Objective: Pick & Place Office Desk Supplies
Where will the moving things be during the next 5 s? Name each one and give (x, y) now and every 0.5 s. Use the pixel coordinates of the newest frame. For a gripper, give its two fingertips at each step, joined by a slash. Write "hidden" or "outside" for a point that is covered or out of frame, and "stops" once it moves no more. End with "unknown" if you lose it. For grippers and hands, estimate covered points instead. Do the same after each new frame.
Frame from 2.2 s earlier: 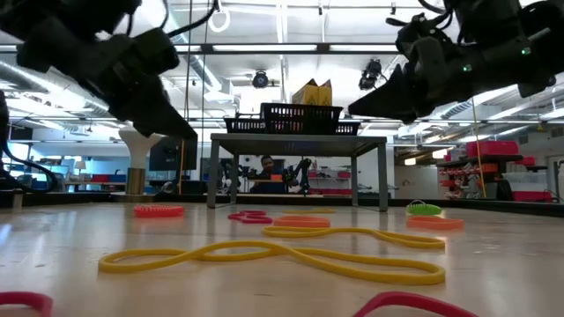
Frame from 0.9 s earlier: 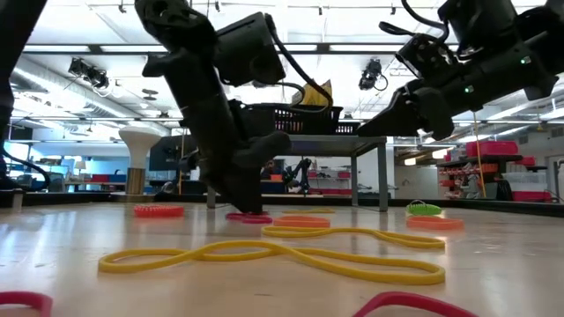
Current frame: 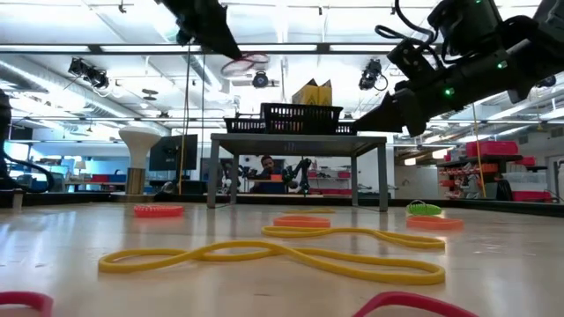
pink rubber band: (246, 64) (261, 70) hidden hidden hidden hidden hidden hidden hidden hidden hidden
green coil keychain: (424, 209) (424, 209) (424, 209) (424, 209) (424, 209) (424, 209) (424, 209) (424, 209) (414, 186) (368, 70) (338, 99)
robot's left gripper: (240, 60)/(240, 60) (257, 72)/(257, 72) (259, 114)/(260, 114) (251, 97)/(257, 97) (254, 80)/(254, 80) (227, 103)/(227, 103) (227, 113)/(227, 112) (227, 114)/(226, 114) (227, 115)/(226, 114) (226, 116)/(226, 115) (230, 113)/(230, 112)
robot's right gripper: (349, 128)/(350, 128) (348, 126)/(348, 126) (347, 125)/(348, 125) (346, 120)/(346, 120) (345, 117)/(345, 117) (356, 114)/(356, 115) (441, 188)/(442, 186) (432, 219)/(429, 215) (419, 184)/(419, 184) (371, 70)/(371, 70) (337, 98)/(337, 98)

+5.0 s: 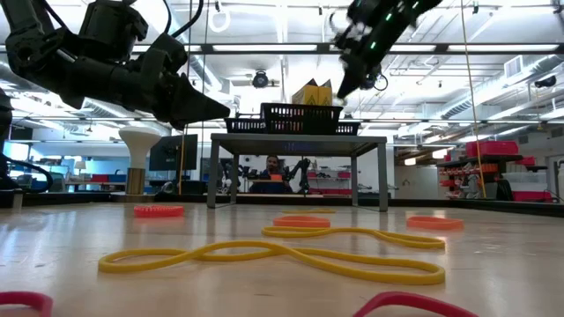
orange rubber band: (301, 223) (301, 223) (301, 223) (301, 223) (301, 223) (301, 223) (301, 223) (299, 209) (281, 143) (254, 79) (249, 100)
robot's left gripper: (230, 113)/(230, 112) (230, 113)/(230, 112) (229, 115)/(229, 114) (229, 115)/(228, 114) (225, 118)/(225, 117) (245, 136)/(244, 136) (287, 192)/(282, 194) (284, 226)/(281, 227) (289, 99)/(289, 99) (257, 61)/(257, 61) (259, 113)/(259, 113)
robot's right gripper: (337, 98)/(337, 98) (327, 128)/(328, 128) (334, 118)/(337, 117) (347, 82)/(347, 82) (354, 98)/(354, 99) (384, 108)/(384, 109) (392, 107)/(392, 107) stops

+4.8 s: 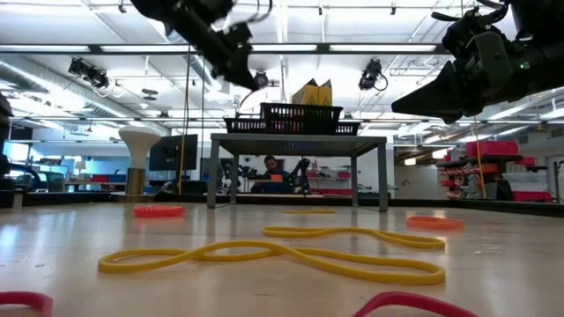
long yellow rubber band: (352, 236) (352, 236) (352, 236) (352, 236) (352, 236) (352, 236) (352, 236) (352, 236) (355, 232) (352, 217) (335, 190)
robot's left gripper: (258, 90)/(258, 90) (263, 122)/(264, 122) (261, 93)/(264, 92) (263, 89)/(263, 89) (235, 113)/(235, 113) (246, 131)/(246, 131) (259, 156)/(259, 156) (260, 152)/(260, 152) (261, 150)/(261, 149) (260, 153)/(260, 151) (277, 130)/(276, 121)
robot's right gripper: (392, 107)/(392, 108) (392, 107)/(392, 108) (392, 107)/(392, 108) (392, 107)/(392, 108) (398, 101)/(397, 102) (408, 49)/(407, 51) (385, 123)/(384, 132) (370, 208)/(369, 206) (364, 232)/(364, 231) (356, 190)/(356, 190) (343, 117)/(343, 117)

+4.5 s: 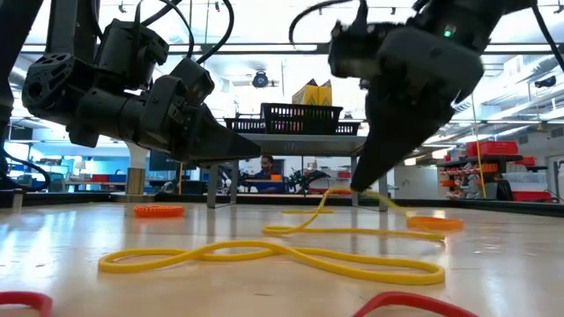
long yellow rubber band: (352, 217) (335, 190) (318, 163) (300, 137) (279, 145) (245, 75) (238, 55) (250, 106) hidden hidden hidden
robot's left gripper: (260, 153)/(260, 151) (277, 130)/(276, 121) (316, 120)/(315, 99) (321, 104)/(321, 97) (309, 107)/(309, 107) (270, 47)/(270, 47) (261, 34)/(261, 34) (273, 93)/(274, 93) (270, 99)/(273, 98) (267, 73)/(267, 71) (252, 63)/(252, 63)
robot's right gripper: (356, 190)/(356, 190) (343, 117)/(343, 117) (306, 95)/(306, 95) (289, 75)/(289, 75) (303, 49)/(307, 51) (327, 44)/(327, 44) (326, 44)/(326, 44) (325, 43)/(326, 43) (325, 44)/(325, 44) (336, 63)/(337, 63) (346, 120)/(346, 120)

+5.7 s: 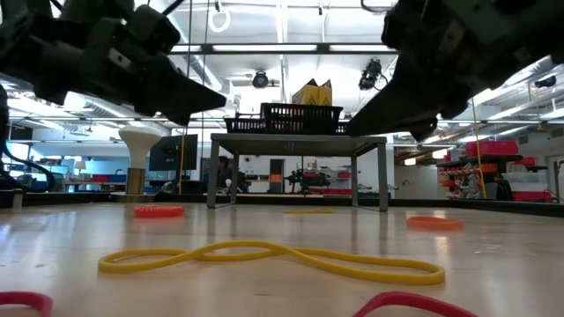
black coil keychain: hidden hidden hidden hidden hidden (199, 156) (277, 128) (284, 127) (284, 121) (367, 89) (360, 103)
robot's left gripper: (224, 100)/(224, 100) (174, 79)/(173, 78) (25, 102)/outside outside outside (218, 166)/(218, 166) (269, 139)/(269, 139) (273, 133)/(274, 132) (262, 117)/(268, 106) (212, 104)/(211, 90) (216, 109)/(216, 98)
robot's right gripper: (349, 131)/(349, 131) (368, 117)/(368, 117) (376, 128)/(375, 129) (371, 133)/(371, 133) (349, 139)/(349, 140) (333, 143)/(333, 143) (302, 105)/(313, 123) (287, 134)/(294, 142) (297, 119)/(299, 121) (369, 88)/(371, 89) (360, 103)/(361, 103)

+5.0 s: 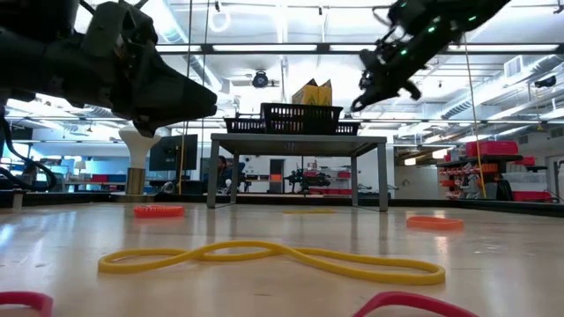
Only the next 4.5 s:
long yellow rubber band: (272, 262) (272, 262) (272, 262) (272, 262) (272, 262) (272, 262) (272, 262) (272, 262) (272, 262) (233, 243)
robot's left gripper: (216, 109)/(216, 98) (220, 110)/(221, 99) (220, 109)/(219, 96) (220, 109)/(219, 97) (219, 108)/(215, 95) (216, 131)/(212, 120) (226, 114)/(218, 103) (241, 165)/(234, 157) (256, 231)/(250, 238) (229, 262)/(222, 272)
robot's right gripper: (360, 103)/(361, 103) (329, 123)/(332, 124) (334, 122)/(344, 125) (345, 78)/(349, 81) (354, 67)/(354, 69) (391, 63)/(391, 64) (401, 130)/(401, 130) (382, 141)/(382, 141) stops

